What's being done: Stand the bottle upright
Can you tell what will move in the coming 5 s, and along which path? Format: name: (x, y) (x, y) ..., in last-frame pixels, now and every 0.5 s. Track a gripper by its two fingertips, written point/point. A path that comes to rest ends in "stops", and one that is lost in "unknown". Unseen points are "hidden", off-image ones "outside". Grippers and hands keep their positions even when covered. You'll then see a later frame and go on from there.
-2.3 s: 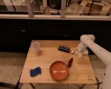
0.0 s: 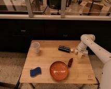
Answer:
clear plastic bottle with white cap: (80, 52) (80, 52) (80, 52) (80, 52) (80, 52) (80, 52) (81, 52) (81, 51) (81, 51) (81, 50) (82, 50)
robot's right gripper: (77, 59)/(76, 50) (78, 59)/(76, 51) (78, 58)/(76, 49) (79, 57)/(76, 48) (79, 59)/(74, 50) (79, 58)/(75, 50) (77, 56)/(76, 52) (79, 56)/(76, 50) (78, 54)/(77, 52) (78, 52)/(78, 52) (78, 52)/(78, 52)

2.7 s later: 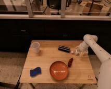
clear plastic bottle with white cap: (80, 52) (81, 52) (81, 51) (81, 51) (82, 50) (82, 50) (82, 49) (82, 49) (83, 49) (83, 48) (83, 48)
robot's right gripper: (79, 57)/(76, 50) (77, 56)/(75, 52) (79, 55)/(76, 50) (77, 53)/(77, 53) (78, 52)/(78, 51) (78, 52)/(77, 52) (78, 51)/(78, 50) (78, 51)/(78, 50) (78, 50)/(78, 50) stops

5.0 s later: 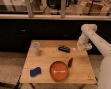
clear plastic bottle with white cap: (83, 48) (83, 48) (82, 48) (82, 48) (81, 48) (81, 48) (80, 48) (80, 48) (80, 48) (79, 48) (79, 48)
robot's right gripper: (78, 50)/(78, 49) (76, 49)/(76, 49) (78, 49)/(77, 49) (75, 49)/(75, 49) (75, 49)/(75, 49) (75, 49)/(75, 49) (75, 49)/(74, 49) (74, 49)/(74, 49) (74, 50)/(74, 49) (74, 50)/(74, 49) (73, 50)/(72, 49)

